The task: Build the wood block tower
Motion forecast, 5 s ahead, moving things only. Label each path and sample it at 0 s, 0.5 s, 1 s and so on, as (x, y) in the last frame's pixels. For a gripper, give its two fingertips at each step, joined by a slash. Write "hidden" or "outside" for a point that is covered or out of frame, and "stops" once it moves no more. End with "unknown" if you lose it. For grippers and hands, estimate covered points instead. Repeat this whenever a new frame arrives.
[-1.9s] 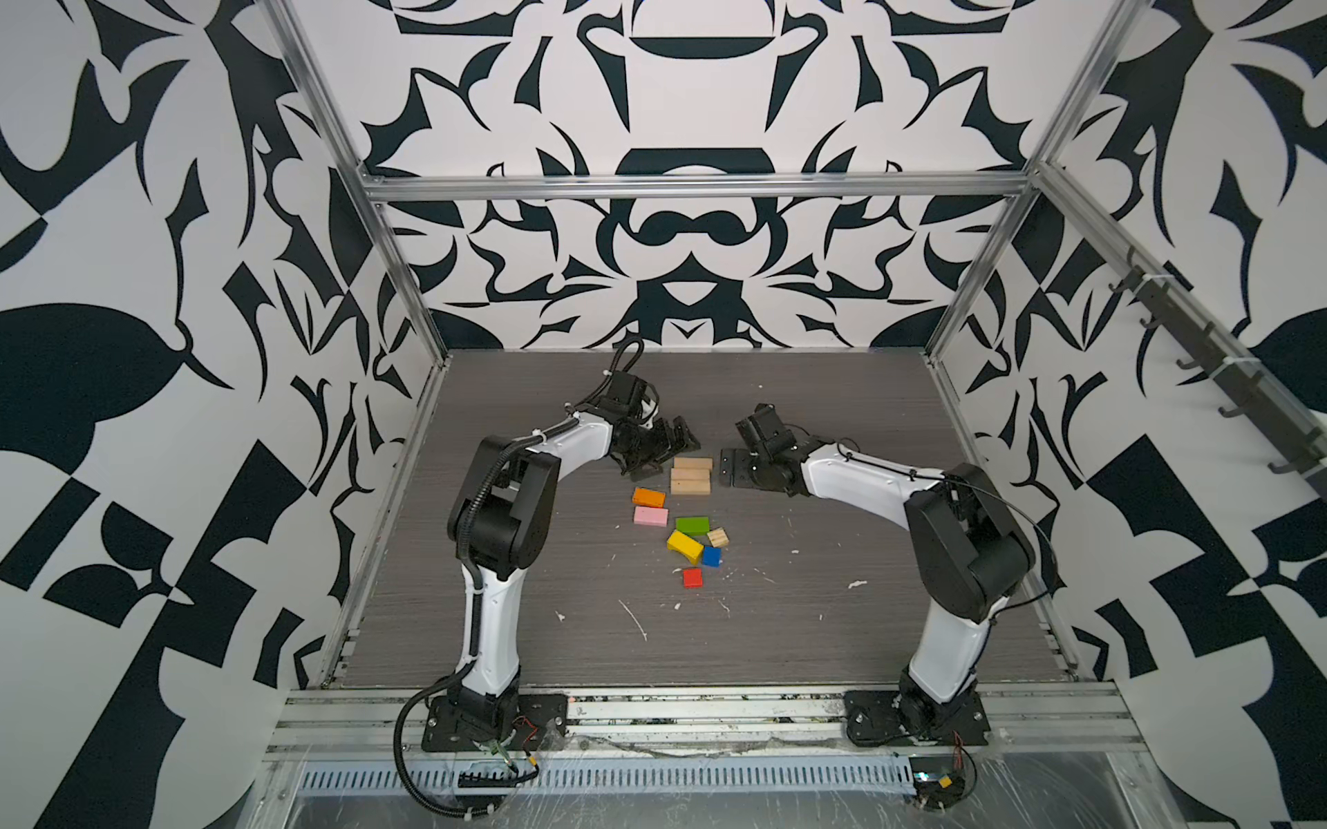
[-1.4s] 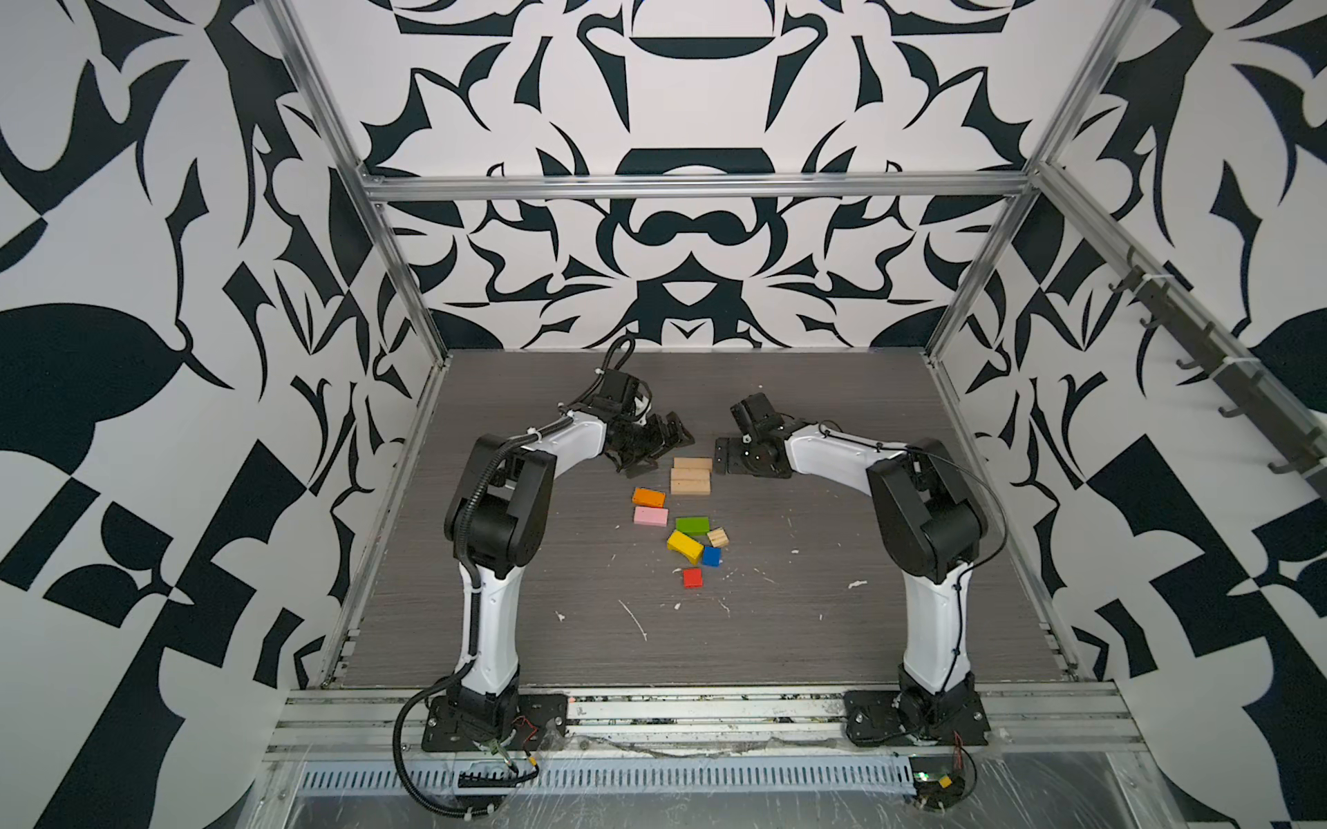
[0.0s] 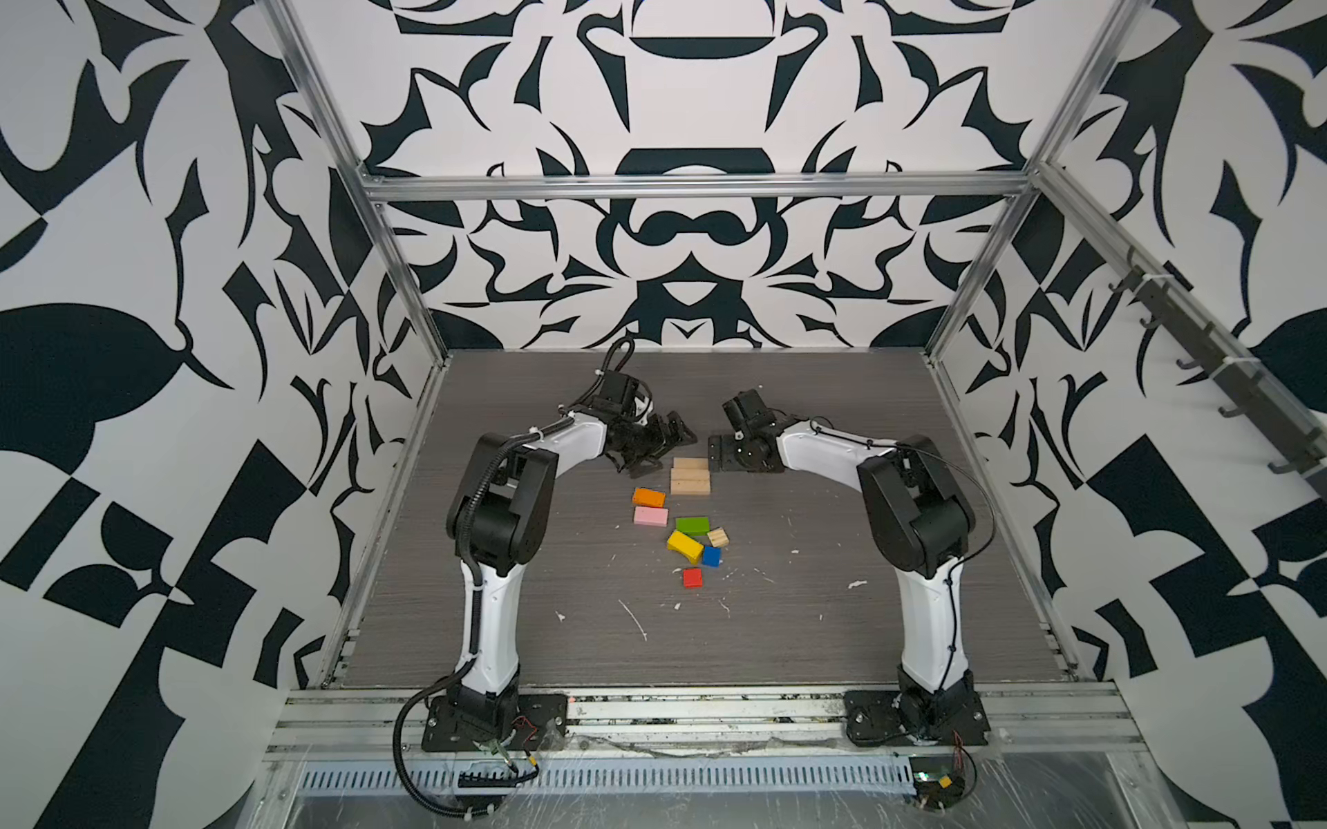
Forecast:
robot's left gripper: (662, 464)/(695, 439) (662, 464)/(695, 439) (661, 465)/(695, 440) (648, 445)/(684, 423) (623, 463)/(666, 444) (615, 502)/(664, 494) (609, 492)/(659, 497) stops
robot's right gripper: (713, 459)/(758, 459) (711, 459)/(757, 459) (711, 459)/(757, 459) (727, 449)/(773, 450) (744, 448)/(794, 449) (759, 492)/(807, 493) stops

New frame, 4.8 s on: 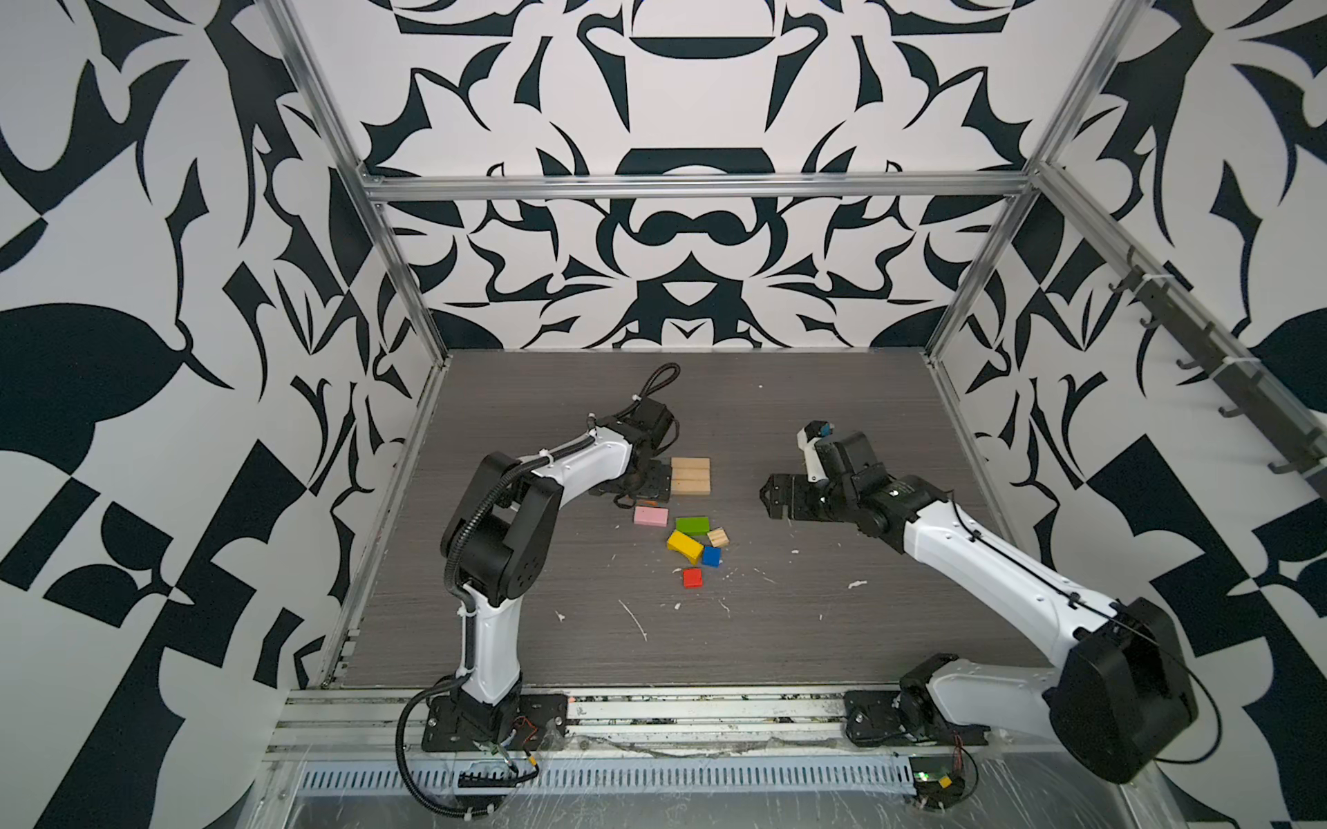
robot's left gripper: (608, 487)/(657, 492) (600, 487)/(650, 488) (617, 489)/(664, 473) (622, 501)/(657, 471) (621, 498)/(647, 473) (619, 492)/(641, 472) (621, 486)/(637, 474) (612, 482)/(626, 476) (599, 485)/(621, 482) (592, 496)/(628, 489) (594, 506)/(624, 498)

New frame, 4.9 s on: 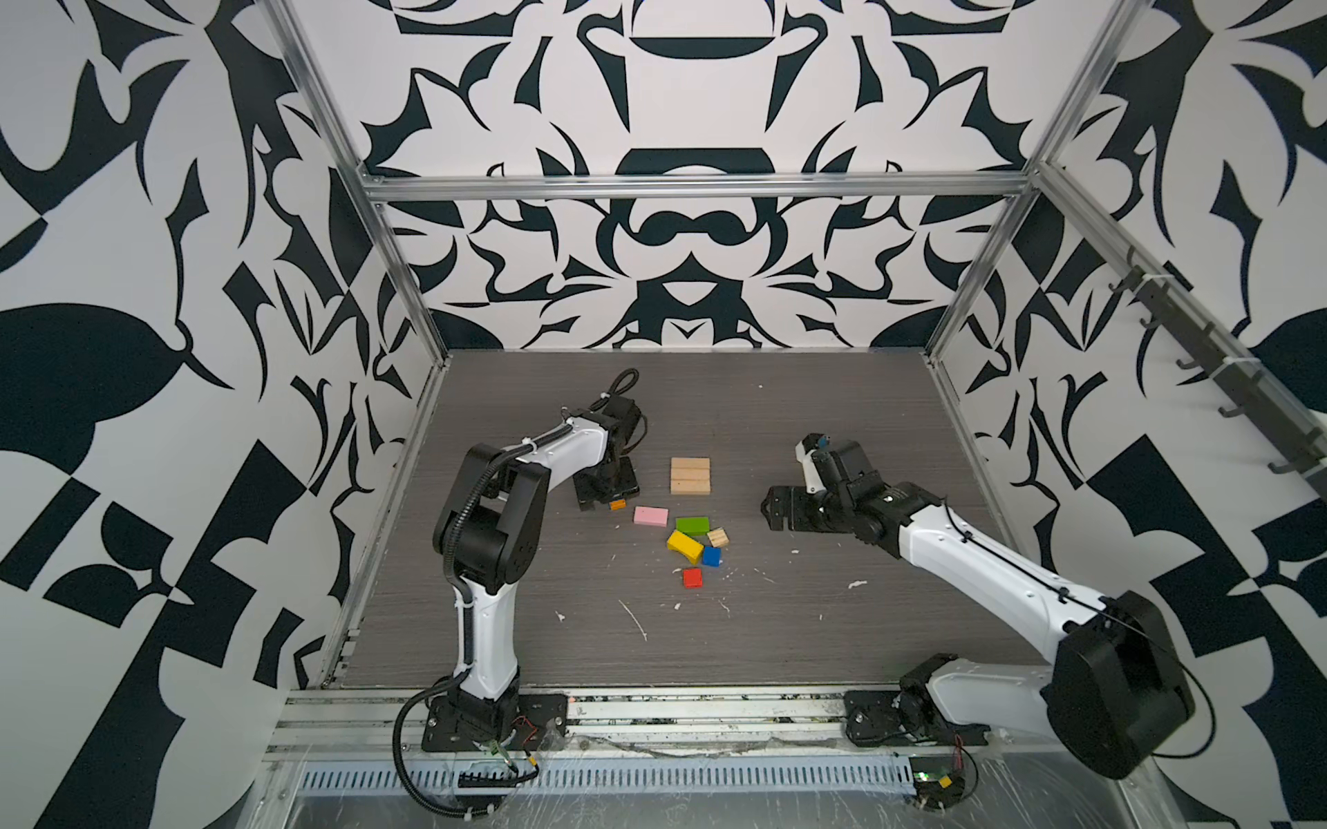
orange block: (616, 497) (620, 495) (624, 493) (628, 491) (651, 482) (673, 472) stops
robot's left gripper: (594, 506)/(626, 498) (598, 501)/(622, 495) (603, 499)/(618, 496) (625, 493)/(639, 490) (667, 459)/(682, 456) (680, 465)/(695, 463) stops

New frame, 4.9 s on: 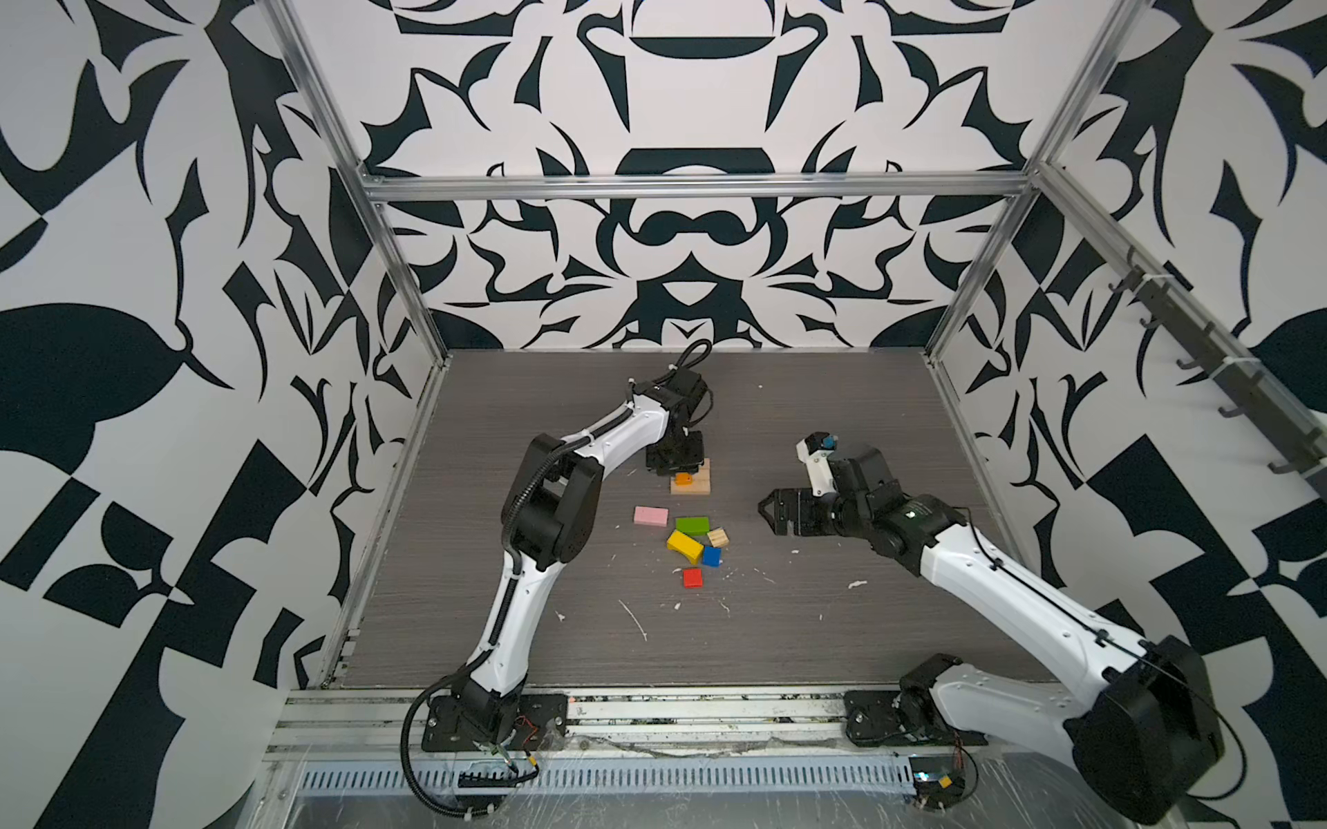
robot's left gripper: (677, 473)/(693, 472) (674, 473)/(696, 471) (675, 473)/(699, 470) (679, 465)/(703, 462) (675, 465)/(700, 462) (672, 460)/(696, 458) (643, 462)/(692, 458) (599, 476)/(650, 465) (554, 500)/(606, 480) (542, 511)/(594, 488) (544, 515)/(595, 492)
robot's right gripper: (759, 508)/(803, 508) (759, 509)/(803, 508) (758, 509)/(803, 508) (758, 509)/(803, 508) (757, 510)/(802, 509) (756, 513)/(801, 512) (732, 523)/(774, 512) (685, 522)/(716, 500) (656, 528)/(676, 501) (648, 532)/(663, 505) (643, 530)/(657, 505)

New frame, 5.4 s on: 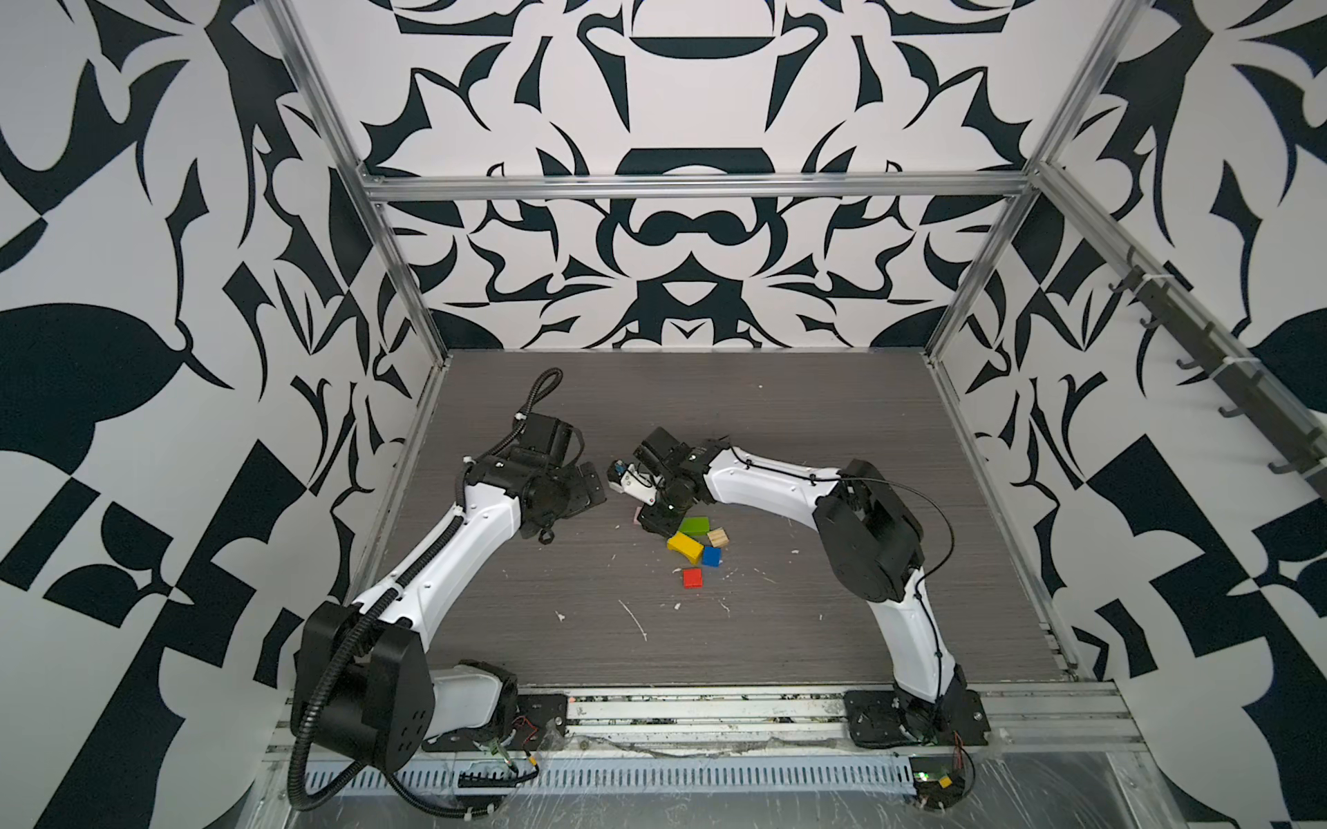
pink block: (651, 516) (651, 516) (650, 515) (647, 509) (651, 499) (673, 480) (705, 468) stops
robot's left gripper: (545, 516)/(596, 492) (549, 514)/(599, 490) (551, 514)/(601, 489) (560, 511)/(609, 486) (572, 504)/(620, 482) (590, 498)/(635, 478) (612, 492)/(655, 475) stops
robot's right gripper: (646, 530)/(656, 510) (646, 532)/(656, 513) (647, 534)/(657, 516) (648, 529)/(655, 517) (643, 504)/(652, 494) (676, 484)/(687, 478) (703, 476)/(716, 474) stops

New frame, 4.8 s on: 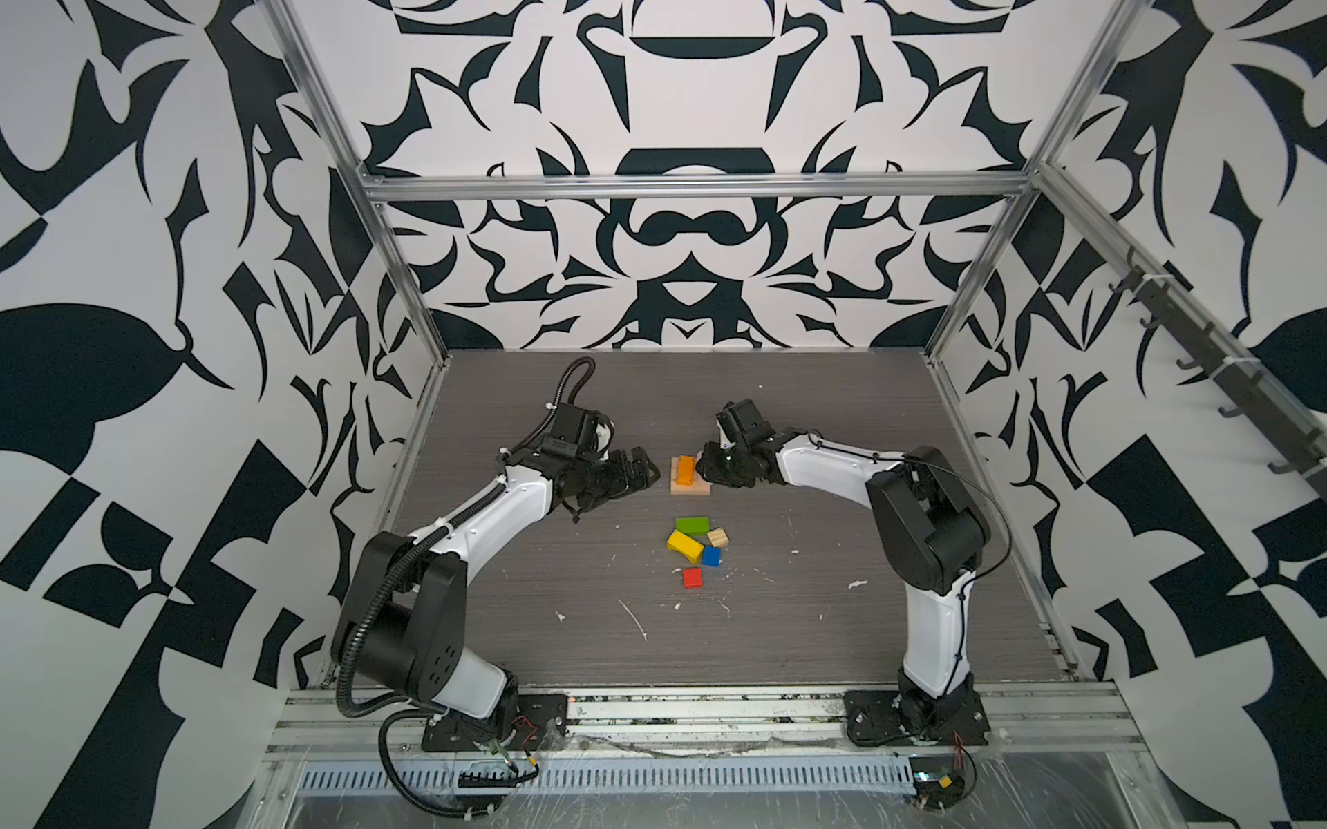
robot's left gripper: (616, 492)/(658, 475) (616, 492)/(659, 475) (617, 492)/(659, 475) (617, 492)/(659, 475) (617, 492)/(659, 475) (617, 492)/(659, 475) (617, 493)/(660, 476) (632, 474)/(671, 457) (653, 464)/(690, 445) (666, 465)/(701, 444) (669, 467)/(703, 445)
robot's right gripper: (699, 470)/(711, 472) (698, 469)/(710, 471) (697, 468)/(709, 471) (697, 468)/(709, 471) (695, 467)/(709, 470) (693, 464)/(709, 468) (694, 464)/(711, 468) (706, 449)/(731, 453) (725, 449)/(757, 457) (720, 448)/(752, 454) (714, 448)/(745, 454)

